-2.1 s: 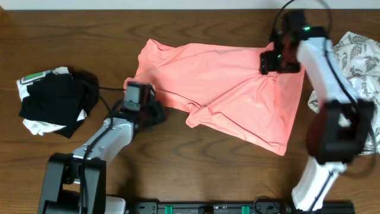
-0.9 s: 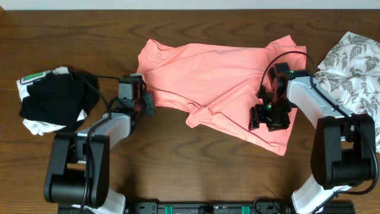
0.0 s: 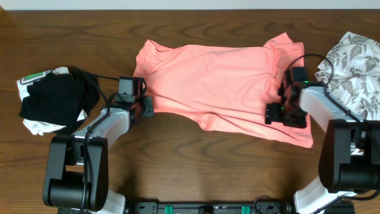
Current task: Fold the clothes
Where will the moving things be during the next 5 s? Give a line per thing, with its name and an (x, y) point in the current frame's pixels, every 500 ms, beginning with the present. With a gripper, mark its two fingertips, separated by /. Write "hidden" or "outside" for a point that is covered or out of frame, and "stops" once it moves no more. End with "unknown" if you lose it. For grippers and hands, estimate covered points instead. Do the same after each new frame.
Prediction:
robot's left gripper: (144, 106)/(150, 105) (143, 112)/(149, 112) (143, 116)/(149, 116) (142, 120)/(149, 119) stops
robot's right gripper: (268, 122)/(290, 125) (275, 123)/(300, 129) (274, 128)/(299, 135) (271, 129)/(298, 137) (259, 73)/(286, 72) (248, 77)/(271, 73) (264, 62)/(287, 62) (282, 73)/(295, 78) (278, 78)/(288, 82) (295, 82)/(295, 82) (292, 81)/(295, 83)

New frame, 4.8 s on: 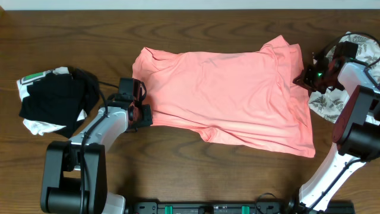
robot's right gripper: (294, 81)/(296, 82) (289, 85)/(291, 86) (287, 88)/(289, 90) (287, 90)/(289, 92) (289, 86)/(289, 86) (305, 80)/(305, 80) (308, 80)/(312, 83) (299, 45)/(307, 47) (282, 46)/(289, 47) (286, 48)/(286, 48) (289, 45)/(289, 45)

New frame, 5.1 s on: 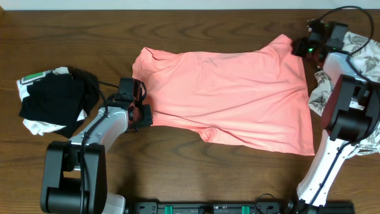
robot's right gripper: (295, 42)/(295, 42) (303, 39)/(307, 41) (301, 55)/(306, 57) (300, 91)/(306, 93) (294, 102)/(300, 104) (301, 99)/(307, 102) (301, 103)/(306, 105) (301, 103)/(307, 105) (300, 105)/(306, 108) (310, 97)/(319, 101) (299, 131)/(309, 137)

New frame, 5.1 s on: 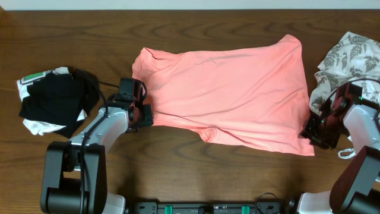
pink T-shirt: (229, 95) (229, 95) (229, 95) (228, 95) (227, 94) (226, 91) (224, 86) (224, 82) stops
robot's right gripper: (300, 136)/(310, 142) (301, 149)/(310, 156) (302, 151)/(310, 157) (307, 149)/(307, 149) (302, 140)/(302, 140) (299, 117)/(299, 117) (303, 104)/(303, 104) (310, 88)/(310, 88) (303, 90)/(303, 90) (296, 91)/(307, 99) (282, 78)/(296, 80)

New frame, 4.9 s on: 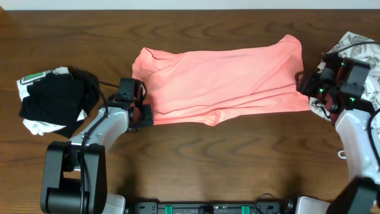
robot's right gripper: (295, 75)/(308, 78) (236, 108)/(246, 105) (217, 117)/(227, 111) (215, 117)/(223, 113) (216, 116)/(223, 113) (210, 119)/(216, 115) (213, 121)/(218, 119) (215, 117)/(215, 117) (216, 96)/(216, 96) (214, 92)/(215, 92) (209, 94)/(217, 92)

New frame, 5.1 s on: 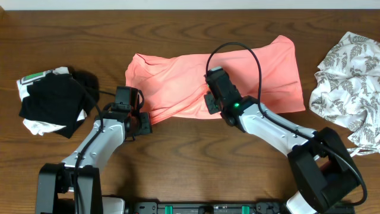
robot's left gripper: (137, 126)/(151, 124) (136, 126)/(150, 124) (139, 127)/(147, 126) (137, 129)/(145, 128) (137, 129)/(145, 127) (136, 129)/(146, 127) (131, 124)/(148, 121) (129, 129)/(147, 126) (126, 128)/(138, 126) (131, 125)/(131, 125) (127, 111)/(128, 111)
robot's right gripper: (212, 95)/(218, 93) (235, 107)/(238, 106) (238, 107)/(241, 106) (239, 101)/(243, 100) (241, 79)/(257, 79) (247, 84)/(266, 82) (251, 95)/(268, 94) (253, 99)/(271, 97) stops

